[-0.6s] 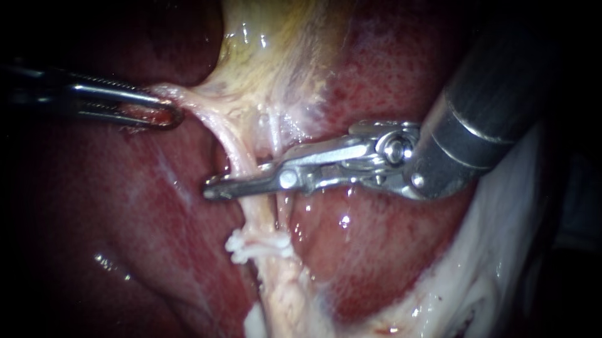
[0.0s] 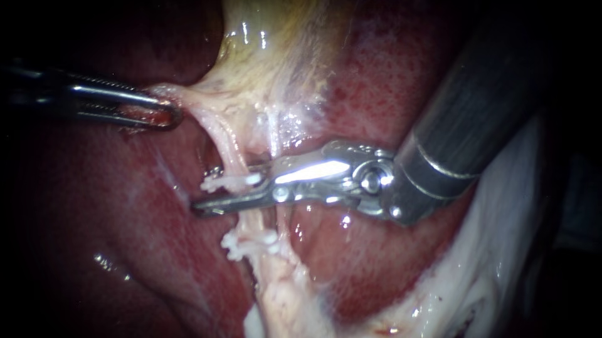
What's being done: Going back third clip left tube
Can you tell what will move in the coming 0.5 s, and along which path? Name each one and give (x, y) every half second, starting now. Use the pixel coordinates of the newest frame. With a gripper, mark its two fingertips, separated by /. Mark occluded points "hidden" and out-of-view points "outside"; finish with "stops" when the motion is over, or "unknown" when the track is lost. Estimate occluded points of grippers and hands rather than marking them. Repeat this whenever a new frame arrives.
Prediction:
right gripper: (204, 175)/(192, 207) (260, 161)/(253, 212)

